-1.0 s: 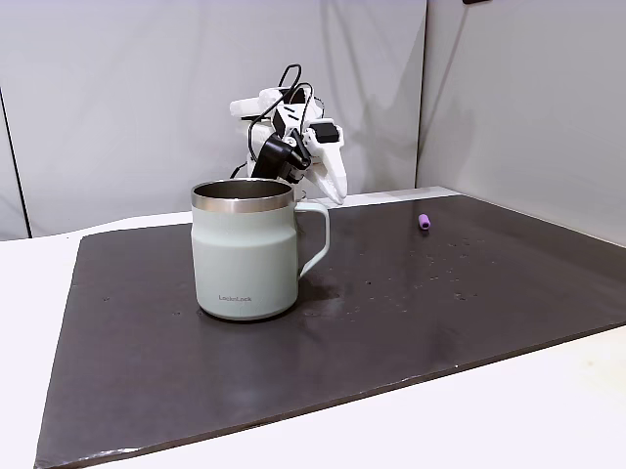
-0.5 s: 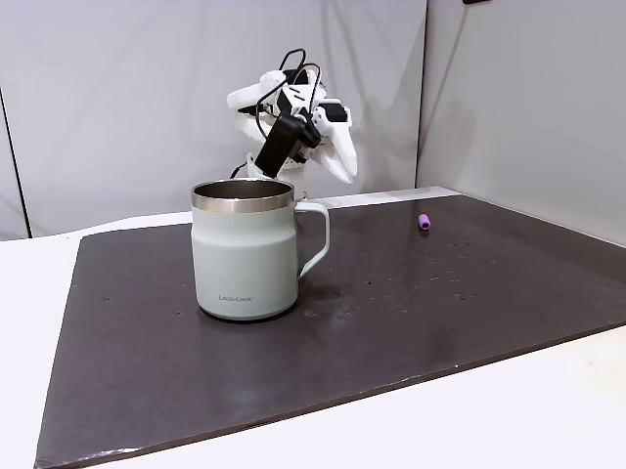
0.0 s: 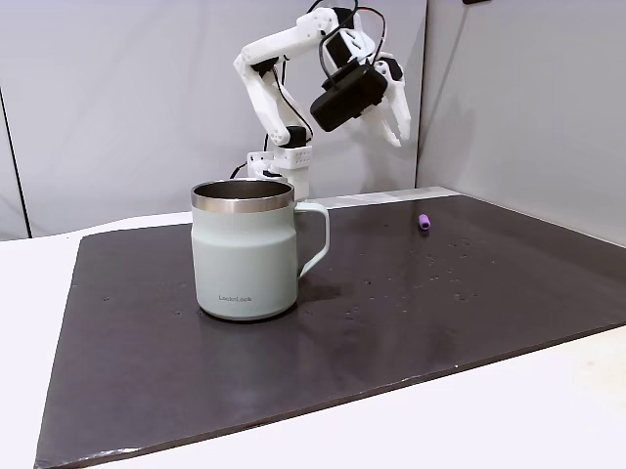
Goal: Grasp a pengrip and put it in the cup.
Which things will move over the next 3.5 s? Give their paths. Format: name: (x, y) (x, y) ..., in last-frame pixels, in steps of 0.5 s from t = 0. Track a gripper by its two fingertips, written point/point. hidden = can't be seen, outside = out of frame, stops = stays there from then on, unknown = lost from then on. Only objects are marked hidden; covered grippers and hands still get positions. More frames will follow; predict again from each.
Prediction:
purple pen grip: (424, 222) (424, 222) (423, 221) (419, 219) (415, 216) (402, 200) (352, 133) (282, 120)
white robot gripper: (399, 146)/(407, 140) (404, 174)/(425, 173) (408, 199)/(439, 202) (406, 206)/(432, 209) (404, 214)/(425, 215) (393, 206)/(409, 207) (346, 134)/(359, 135) (278, 120)/(288, 121)

